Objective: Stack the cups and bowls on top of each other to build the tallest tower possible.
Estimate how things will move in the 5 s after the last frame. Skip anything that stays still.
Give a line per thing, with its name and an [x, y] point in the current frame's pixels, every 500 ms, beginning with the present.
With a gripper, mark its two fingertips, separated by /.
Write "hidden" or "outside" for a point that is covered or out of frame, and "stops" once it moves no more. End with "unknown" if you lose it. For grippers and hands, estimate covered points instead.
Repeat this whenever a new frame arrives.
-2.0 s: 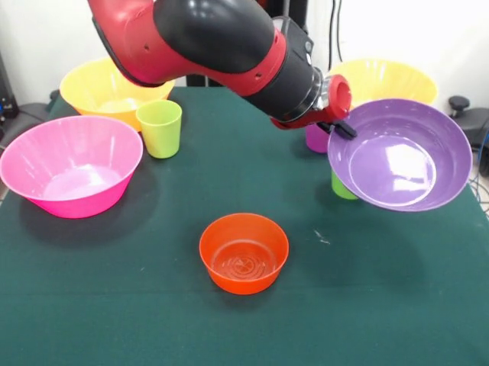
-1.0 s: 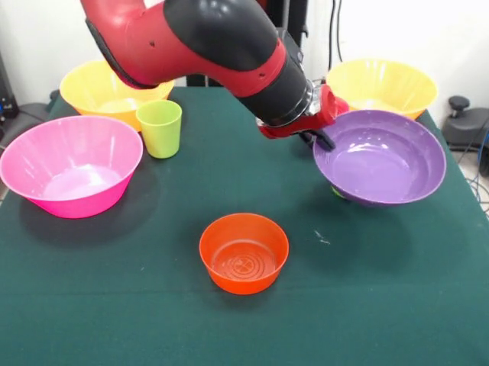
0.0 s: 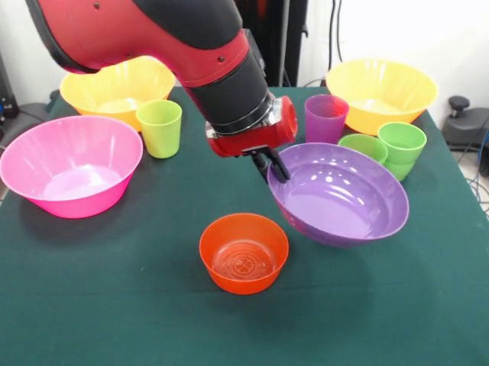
purple bowl: [338, 194] [331, 194] [323, 195] [312, 200] [294, 201] [276, 203] [268, 203] [269, 205] [275, 207] [279, 206] [282, 205]
gripper: [282, 182]/[282, 182] [275, 180]/[275, 180] [265, 182]/[265, 182] [255, 186]/[255, 186] [241, 187]/[241, 187] [217, 188]/[217, 188] [214, 190]/[214, 190] [216, 193]/[216, 193] [223, 196]/[223, 196] [228, 196]/[228, 196] [230, 195]/[230, 195]

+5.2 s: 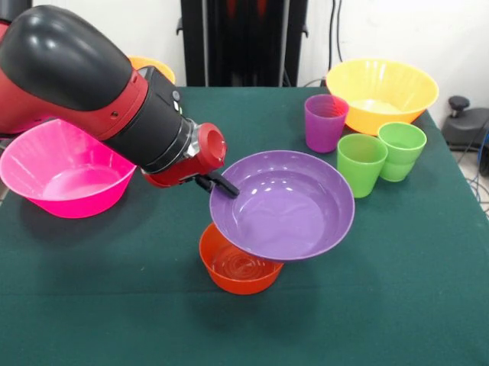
purple bowl: [282, 206] [278, 210] [261, 220] [247, 220] [242, 223] [241, 223] [240, 223] [239, 224] [241, 231] [241, 231] [246, 226]
gripper: [231, 197]/[231, 197] [229, 202]/[229, 202] [212, 212]/[212, 212] [196, 213]/[196, 213] [190, 217]/[190, 217] [189, 217]/[189, 217] [187, 217]/[187, 217] [187, 217]/[187, 217] [201, 212]/[176, 221] stops

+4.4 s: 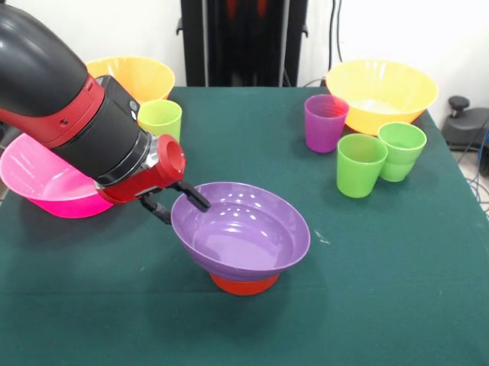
purple bowl: [241, 231] [245, 227] [252, 224] [268, 222] [275, 215] [274, 213] [271, 215] [262, 219] [248, 222] [240, 222] [251, 206]
gripper: [203, 212]/[178, 221] [204, 212]/[179, 221] [195, 214]/[195, 214] [213, 211]/[213, 211] [224, 203]/[224, 203] [220, 203]/[220, 203] [219, 204]/[219, 204] [210, 209]/[210, 209] [200, 209]/[200, 209] [186, 210]/[186, 210] [196, 198]/[196, 198]

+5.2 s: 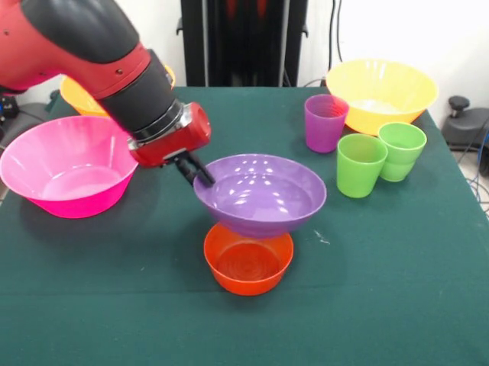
purple bowl: [260, 195] [280, 168] [294, 164] [311, 159] [321, 162] [316, 178] [288, 203] [248, 237] [242, 240] [242, 235] [240, 225]
translucent green cup: [360, 165] [360, 165] [369, 165] [386, 168] [412, 193] [415, 192] [413, 193] stops
gripper: [210, 185]/[210, 185] [234, 159]/[234, 159] [251, 151]/[251, 151] [271, 143]/[271, 143] [279, 142]/[279, 142] [268, 156]/[268, 156] [235, 181]/[235, 181] [200, 208]/[200, 208] [195, 214]/[195, 214] [195, 211]/[195, 211] [193, 205]/[193, 205]

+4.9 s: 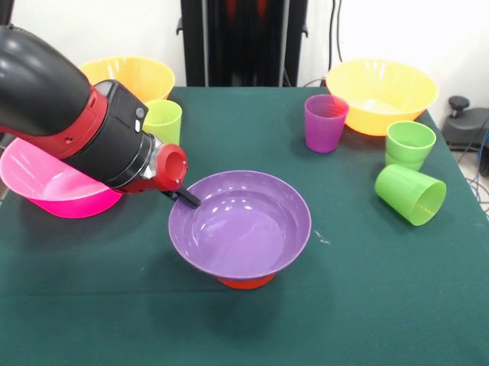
gripper: [193, 207]/[193, 207] [196, 201]/[196, 201] [213, 200]/[191, 202] [217, 196]/[196, 198] [211, 188]/[188, 189] [162, 146]/[139, 148] [132, 126]/[108, 127] [168, 127]/[144, 129] [195, 108]/[172, 112] [166, 100]/[143, 102] [145, 113]/[122, 115]

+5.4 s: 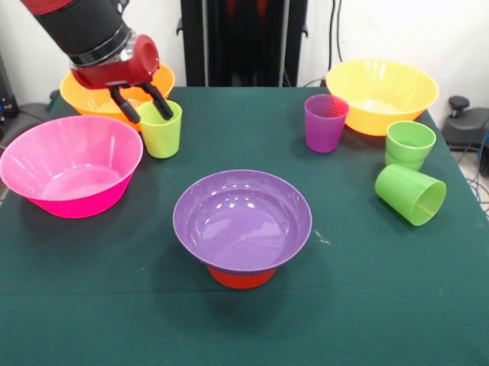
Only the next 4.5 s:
gripper: [167, 118]/[144, 121] [180, 102]/[156, 105] [180, 106]/[157, 109] [170, 127]/[143, 129] [165, 130]/[137, 131] [173, 122]/[145, 123] [189, 119]/[162, 119] [204, 125]/[178, 125] [207, 133]/[181, 134] [197, 120]/[172, 120]

